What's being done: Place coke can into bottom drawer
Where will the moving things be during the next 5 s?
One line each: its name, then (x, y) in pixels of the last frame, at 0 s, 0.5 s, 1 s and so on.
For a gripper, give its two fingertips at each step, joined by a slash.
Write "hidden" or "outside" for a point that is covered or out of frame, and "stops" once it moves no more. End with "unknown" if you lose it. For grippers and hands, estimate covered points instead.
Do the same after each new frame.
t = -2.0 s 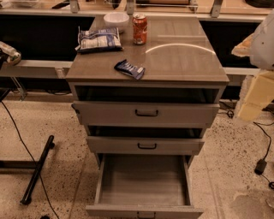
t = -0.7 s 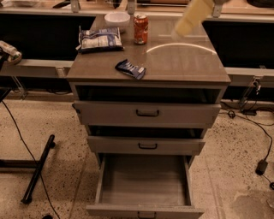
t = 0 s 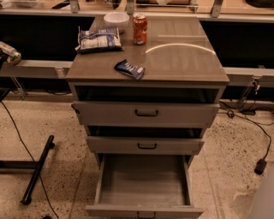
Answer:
robot gripper with yellow fingers: (163, 4)/(182, 0) (156, 5)/(181, 0) (147, 5)/(176, 0) (137, 13)/(170, 0) (130, 18)/(166, 2) (128, 21)/(164, 5) (126, 27)/(161, 10) (124, 31)/(157, 16) (126, 30)/(149, 19) (128, 29)/(143, 21) (128, 30)/(139, 23)

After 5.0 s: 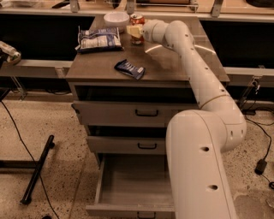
red coke can: (137, 29) (138, 18) (139, 11) (145, 8) (156, 9) (156, 15) (162, 33) (173, 56) (191, 89) (200, 97) (199, 109)
robot gripper with yellow fingers: (128, 30)/(139, 23) (127, 18)/(138, 12) (128, 9)/(138, 5) (133, 7)/(143, 2) (144, 7)/(153, 2) (145, 14)/(154, 8) (152, 34)/(163, 26) (163, 54)/(174, 47) (183, 84)/(193, 80) (191, 93)/(200, 89) (190, 104)/(199, 102)

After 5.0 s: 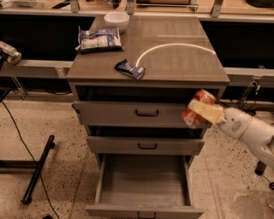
red coke can: (199, 109) (199, 130) (200, 152) (197, 166) (188, 167) (179, 170) (171, 175) (167, 178) (166, 181) (167, 183) (168, 186)
robot gripper with yellow fingers: (190, 104)/(199, 102) (192, 125)/(199, 124) (194, 146)/(200, 146) (192, 160)/(197, 161) (183, 161)/(188, 162) (174, 164)/(179, 165) (166, 168)/(171, 171) (162, 172)/(167, 174) (161, 175)/(166, 177) (161, 177)/(166, 179) (162, 180)/(167, 181)

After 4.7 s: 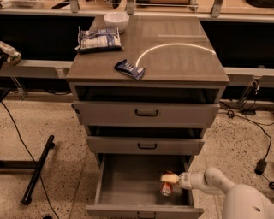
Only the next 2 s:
red coke can: (167, 184) (168, 187) (168, 188) stops
robot gripper with yellow fingers: (161, 178)/(167, 179) (162, 181)/(167, 182) (162, 183)/(168, 184) stops

